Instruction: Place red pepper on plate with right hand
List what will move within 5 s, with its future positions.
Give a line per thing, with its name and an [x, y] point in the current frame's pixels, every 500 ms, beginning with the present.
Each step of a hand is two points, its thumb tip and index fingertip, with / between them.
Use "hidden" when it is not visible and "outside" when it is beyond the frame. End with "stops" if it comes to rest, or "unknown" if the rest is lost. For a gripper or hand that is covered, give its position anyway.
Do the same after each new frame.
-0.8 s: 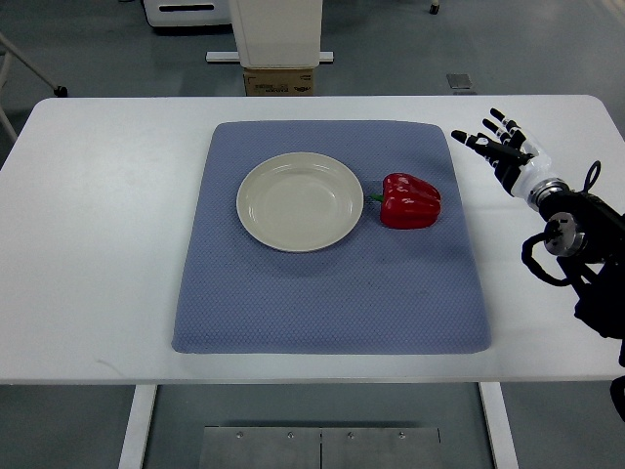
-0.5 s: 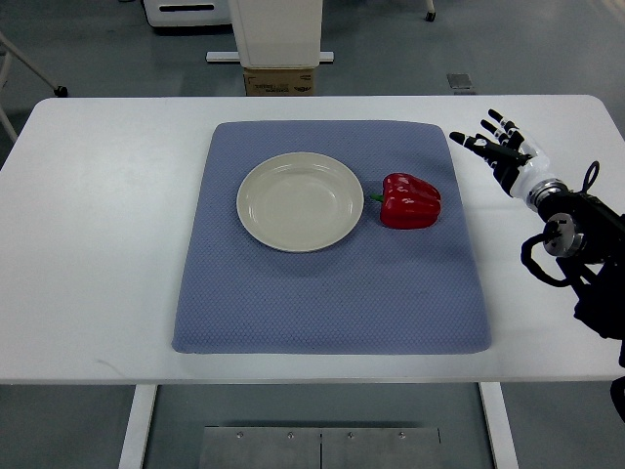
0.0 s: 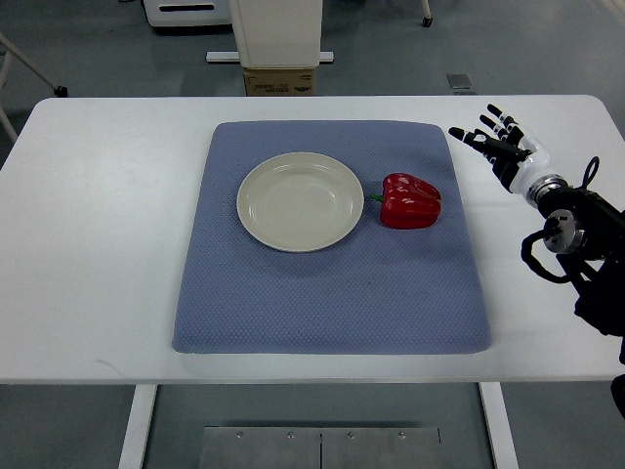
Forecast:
red bell pepper: [409, 201] [409, 201] [409, 201] [409, 201] [409, 201] [409, 201] [409, 201] [409, 201] [409, 201] [404, 198] [400, 190]
right robot hand: [449, 130]/[488, 107] [445, 130]/[482, 105] [443, 132]/[479, 105] [434, 128]/[467, 89] [425, 124]/[455, 72] [404, 158]/[417, 82] [396, 196]/[389, 113] [403, 220]/[384, 139] [411, 225]/[388, 160] [411, 219]/[387, 168] [407, 209]/[387, 162]

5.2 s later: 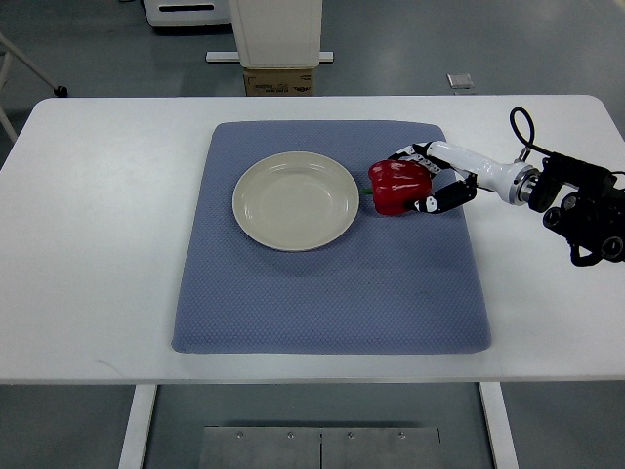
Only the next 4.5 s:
red bell pepper: [399, 187] [391, 150] [312, 169] [272, 189] [276, 201] [285, 206] [289, 208] [291, 208] stops
right robot hand: [406, 205]/[388, 158] [397, 170]/[382, 121] [320, 187]/[302, 139] [281, 207]/[261, 159] [284, 219]/[264, 171] [294, 227]/[273, 170] [296, 226]/[277, 150] [339, 169]/[345, 90] [388, 129]/[422, 73] [413, 114]/[457, 72]

